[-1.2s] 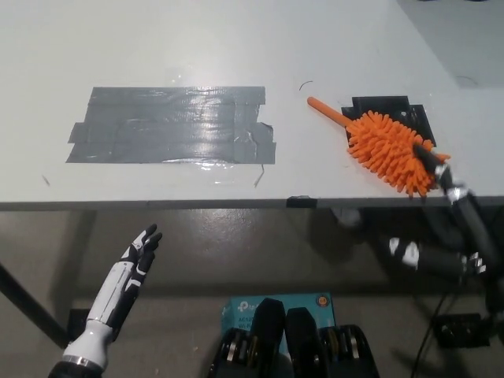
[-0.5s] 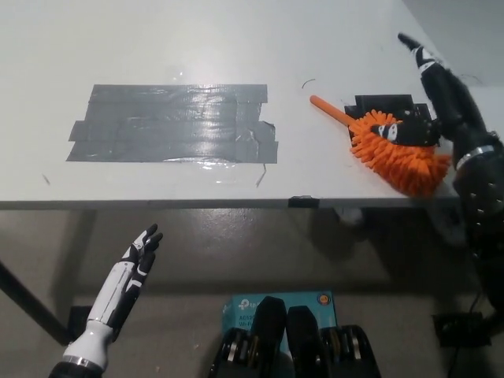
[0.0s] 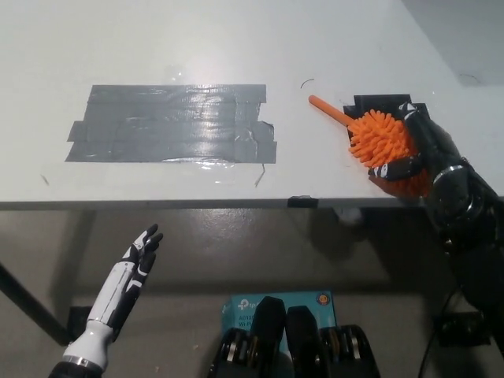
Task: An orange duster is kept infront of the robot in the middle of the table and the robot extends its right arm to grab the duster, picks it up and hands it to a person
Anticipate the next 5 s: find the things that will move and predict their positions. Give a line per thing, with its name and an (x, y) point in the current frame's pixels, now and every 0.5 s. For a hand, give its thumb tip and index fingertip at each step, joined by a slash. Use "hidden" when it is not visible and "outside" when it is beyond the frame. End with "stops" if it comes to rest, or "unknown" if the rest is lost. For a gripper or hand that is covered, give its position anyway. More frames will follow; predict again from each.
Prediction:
orange duster: (384, 148) (384, 148) (380, 146) (377, 146) (373, 143) (366, 149) (374, 137) (341, 136) (305, 138) (303, 143) (305, 142)
left robot hand: (153, 254)/(156, 225) (154, 252)/(158, 224) (155, 250)/(160, 221) (155, 247)/(160, 218) (155, 242)/(159, 214) (155, 241)/(160, 212) (154, 243)/(160, 215) (154, 243)/(159, 215) (154, 242)/(158, 214) (154, 243)/(158, 214) (155, 247)/(158, 217)
right robot hand: (369, 172)/(402, 106) (370, 169)/(405, 109) (365, 167)/(398, 111) (365, 163)/(387, 109) (370, 154)/(385, 114) (357, 156)/(380, 126) (369, 134)/(384, 126) (339, 129)/(348, 130) (307, 129)/(309, 135) (306, 136)/(306, 138) (309, 137)/(306, 135)
human hand: outside outside outside outside outside outside outside outside outside (299, 44)/(283, 50) (288, 92)/(273, 98)

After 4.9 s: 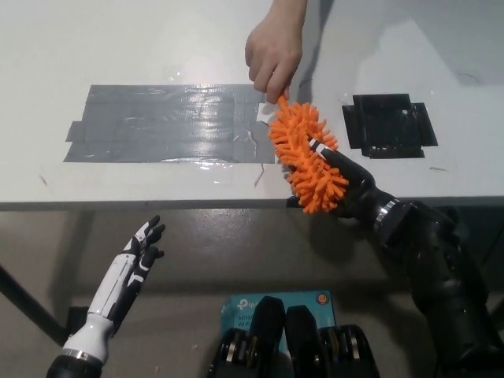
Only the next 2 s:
orange duster: (305, 146) (307, 107) (306, 6) hidden hidden
right robot hand: (308, 140)/(307, 140) (318, 126)/(305, 114) (356, 130)/(320, 109) (414, 164)/(367, 160) (412, 229)/(376, 208)
human hand: (287, 94)/(272, 101) (291, 83)/(276, 90) outside outside outside

